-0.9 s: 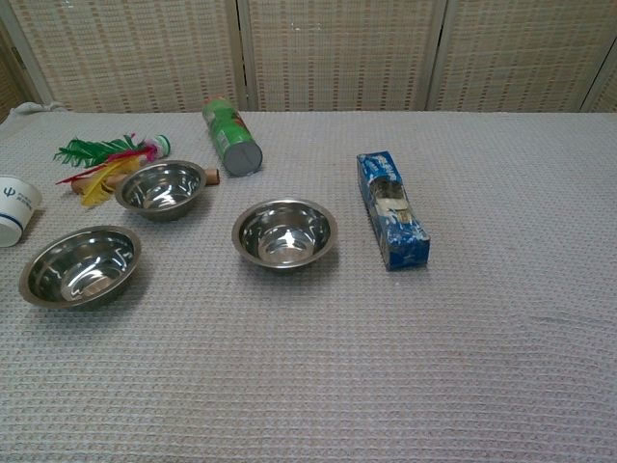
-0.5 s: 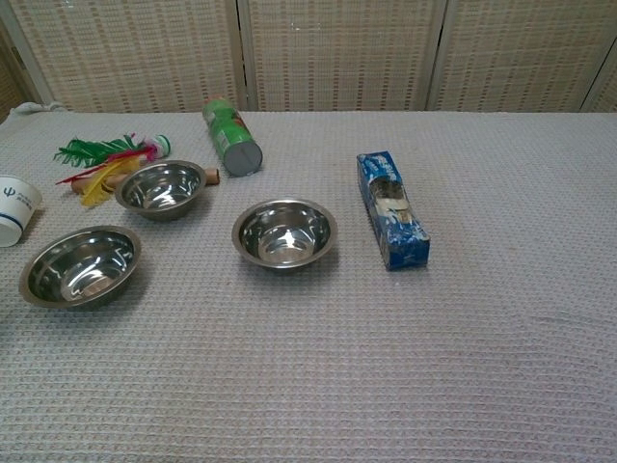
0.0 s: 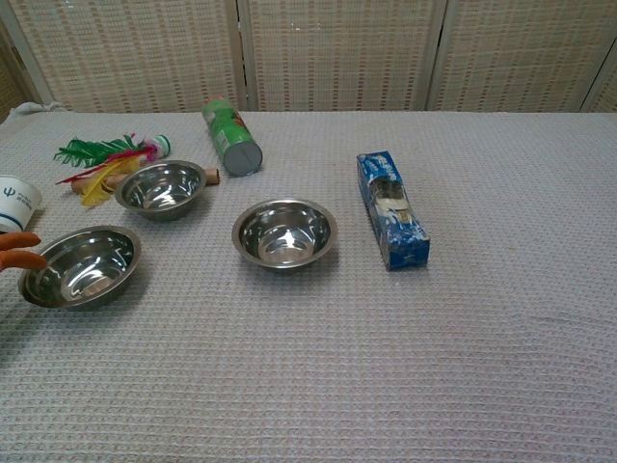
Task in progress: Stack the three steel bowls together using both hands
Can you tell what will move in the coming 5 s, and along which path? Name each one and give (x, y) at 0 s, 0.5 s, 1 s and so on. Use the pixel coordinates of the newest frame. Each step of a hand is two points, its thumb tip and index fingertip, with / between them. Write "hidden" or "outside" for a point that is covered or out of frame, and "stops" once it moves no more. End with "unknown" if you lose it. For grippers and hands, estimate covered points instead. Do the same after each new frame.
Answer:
steel bowl: (82, 268) (78, 271) (95, 216) (119, 165) (150, 176) (160, 190) stops
steel bowl: (284, 234) (284, 234) (284, 234) (284, 234) (284, 234) (284, 234) (284, 234) (284, 234) (284, 234) (273, 215) (221, 182)
left robot hand: (0, 333)/(46, 264) (37, 312)/(45, 302) (62, 251)/(64, 244) (93, 187)/(93, 182) (110, 189)/(122, 175) (104, 202)/(133, 131) (10, 229)/(43, 145) (2, 211)/(12, 125) outside outside outside
right robot hand: outside outside outside outside outside outside (503, 263)/(434, 160) (396, 267)/(350, 215) (329, 264)/(311, 251) (301, 238)/(295, 232) (245, 201)/(241, 195)

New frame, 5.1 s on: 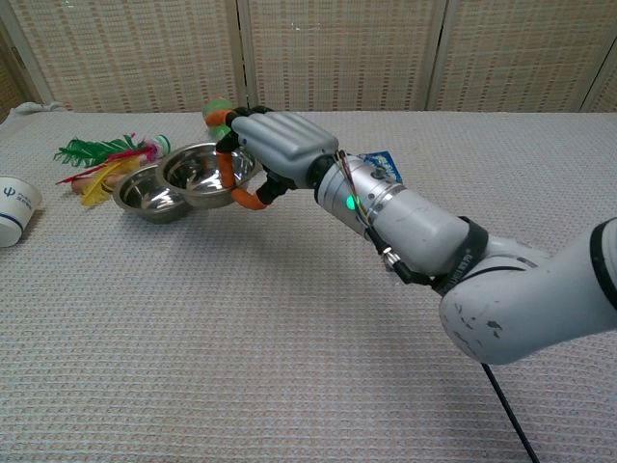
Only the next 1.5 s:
steel bowl: (208, 175) (151, 184) (159, 186) (159, 189)
right robot hand: (232, 193)/(228, 187) (175, 195)/(174, 190) (198, 205)/(162, 134) (282, 184)/(242, 92)

